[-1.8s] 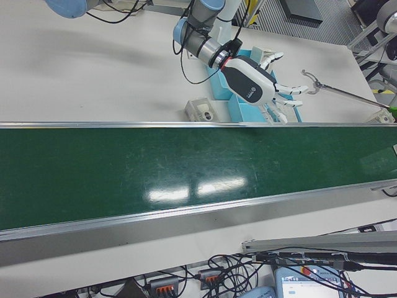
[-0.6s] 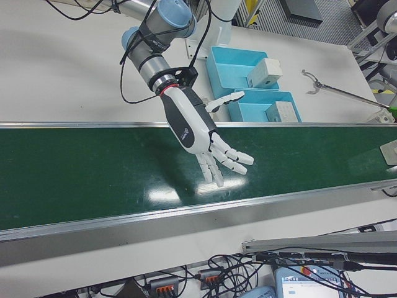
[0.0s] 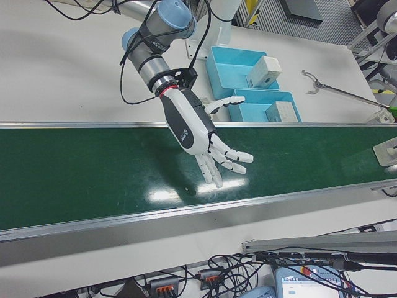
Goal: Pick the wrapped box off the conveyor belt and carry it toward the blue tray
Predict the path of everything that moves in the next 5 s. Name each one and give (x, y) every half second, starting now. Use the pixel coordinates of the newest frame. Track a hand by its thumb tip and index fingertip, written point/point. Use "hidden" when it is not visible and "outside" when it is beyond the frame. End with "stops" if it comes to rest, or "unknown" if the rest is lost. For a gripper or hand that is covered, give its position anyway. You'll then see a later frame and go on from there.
plastic-wrapped white box: (387, 151) (384, 151) (382, 150) (379, 149) (376, 149) (372, 149) (367, 150) (360, 150) (353, 150) (346, 150) (337, 151)
white five-fingered robot hand: (244, 99)/(252, 159) (244, 101)/(253, 157) (245, 102)/(254, 156) stops

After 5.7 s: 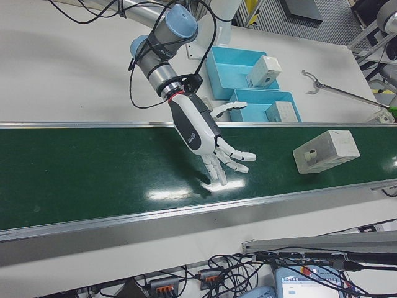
plastic-wrapped white box: (326, 151) (317, 152) (308, 153) (298, 153) (289, 153) (279, 154) (269, 154) (258, 155) (247, 155) (236, 155) (223, 156)
white five-fingered robot hand: (246, 104)/(255, 158) (254, 110)/(264, 169) (255, 111)/(266, 169) (257, 113)/(269, 169) (259, 114)/(270, 169) (258, 114)/(270, 169) (258, 114)/(269, 169) (257, 116)/(268, 170) (256, 121)/(266, 174) (254, 127)/(264, 178) (243, 109)/(246, 164)

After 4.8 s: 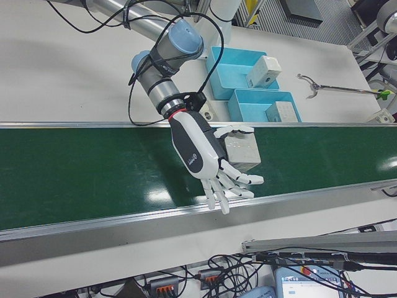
plastic-wrapped white box: (231, 155) (214, 157) (198, 158) (182, 159) (167, 159) (152, 158) (133, 159) (120, 160) (117, 158) (114, 156) (116, 154)
white five-fingered robot hand: (253, 130)/(262, 180) (232, 88)/(229, 146) (210, 47)/(196, 113) (191, 19)/(164, 92) (181, 56)/(136, 138) (172, 93)/(109, 185) (171, 112)/(114, 197) (168, 126)/(120, 199) (157, 134)/(124, 185) (148, 141)/(127, 173) (150, 141)/(127, 172)

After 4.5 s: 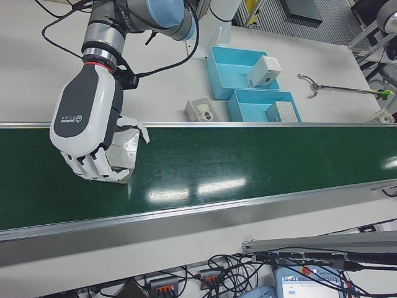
plastic-wrapped white box: (114, 156) (115, 154) (117, 153) (119, 152) (120, 151) (120, 150) (113, 150) (104, 149) (96, 147) (84, 148) (71, 151)
white five-fingered robot hand: (148, 142)/(127, 173) (150, 141)/(127, 172) (151, 140)/(127, 171) (152, 140)/(126, 170) (158, 137)/(120, 183) (165, 133)/(112, 200) (165, 130)/(98, 209) (164, 130)/(89, 212) (162, 129)/(82, 212) (162, 129)/(84, 212) (162, 129)/(89, 212)

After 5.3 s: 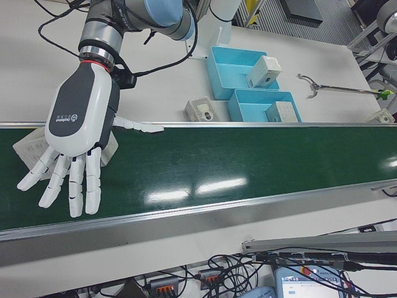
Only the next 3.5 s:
plastic-wrapped white box: (65, 152) (63, 161) (61, 168) stops
white five-fingered robot hand: (163, 129)/(91, 212) (163, 129)/(96, 212) (163, 129)/(101, 211) (159, 135)/(101, 211) (156, 140)/(102, 211) (153, 144)/(103, 210) (153, 145)/(105, 210) (153, 145)/(107, 209)

